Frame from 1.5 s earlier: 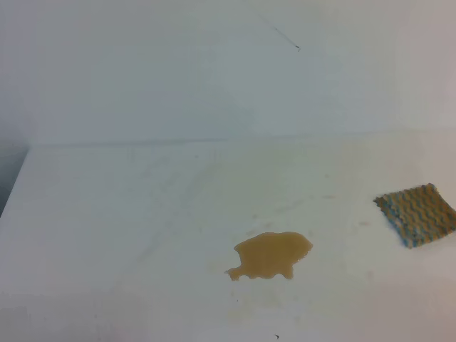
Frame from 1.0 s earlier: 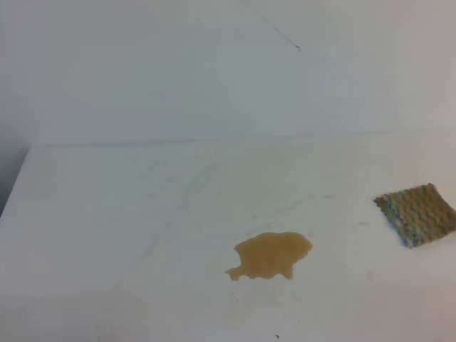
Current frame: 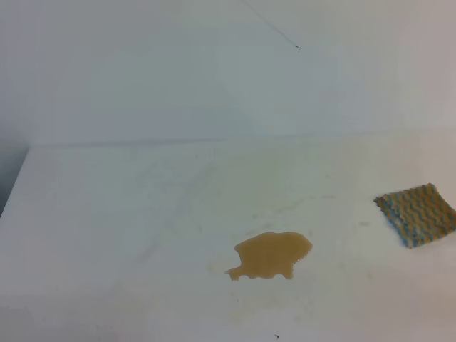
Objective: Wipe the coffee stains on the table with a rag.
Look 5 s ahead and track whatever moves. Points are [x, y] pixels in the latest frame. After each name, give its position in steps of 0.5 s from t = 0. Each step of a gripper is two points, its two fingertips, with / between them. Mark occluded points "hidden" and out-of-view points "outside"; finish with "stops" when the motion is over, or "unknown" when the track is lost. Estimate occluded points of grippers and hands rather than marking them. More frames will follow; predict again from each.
blue and orange zigzag rag: [418, 214] [418, 214] [418, 214] [418, 214] [418, 214] [418, 214] [418, 214] [418, 214] [418, 214] [418, 214] [407, 219]
robot's right gripper: outside outside outside outside outside outside outside [427, 202]/outside [405, 223]/[439, 212] [402, 231]/[437, 219] [414, 243]/[422, 239]

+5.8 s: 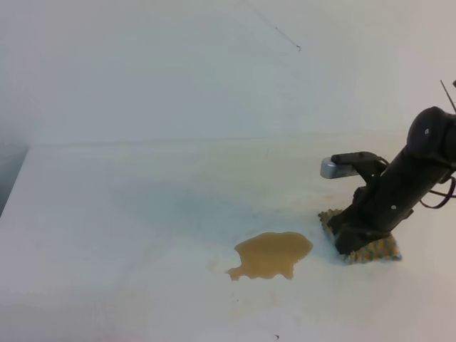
blue and orange zigzag rag: [361, 237] [323, 242] [299, 245] [288, 251] [277, 256] [268, 261] [261, 267] [250, 275] [240, 269] [247, 250] [258, 221]
robot's right gripper: [343, 250]/[343, 250] [304, 250]/[304, 250] [280, 248]/[280, 248] [272, 257]/[272, 257] [258, 269]/[258, 269] [251, 272]/[252, 272] [245, 277]/[245, 277] [234, 285]/[234, 285] [229, 280]/[229, 280] [238, 251]/[238, 251] [249, 214]/[249, 214]

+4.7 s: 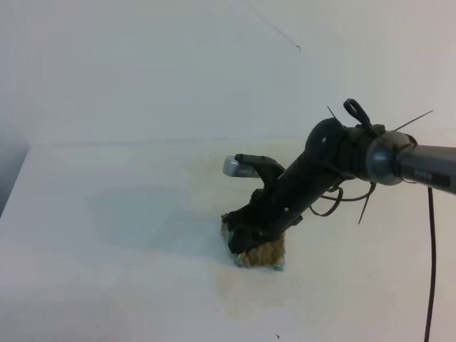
blue and orange zigzag rag: [254, 241] [260, 207] [317, 202] [348, 217] [326, 238] stops
robot's right gripper: [240, 240]/[240, 240] [268, 194]/[268, 194] [350, 176]/[350, 176] [357, 201]/[361, 200] [331, 204]/[364, 195] [354, 161]/[371, 153] [434, 156]/[435, 155] outside outside outside outside

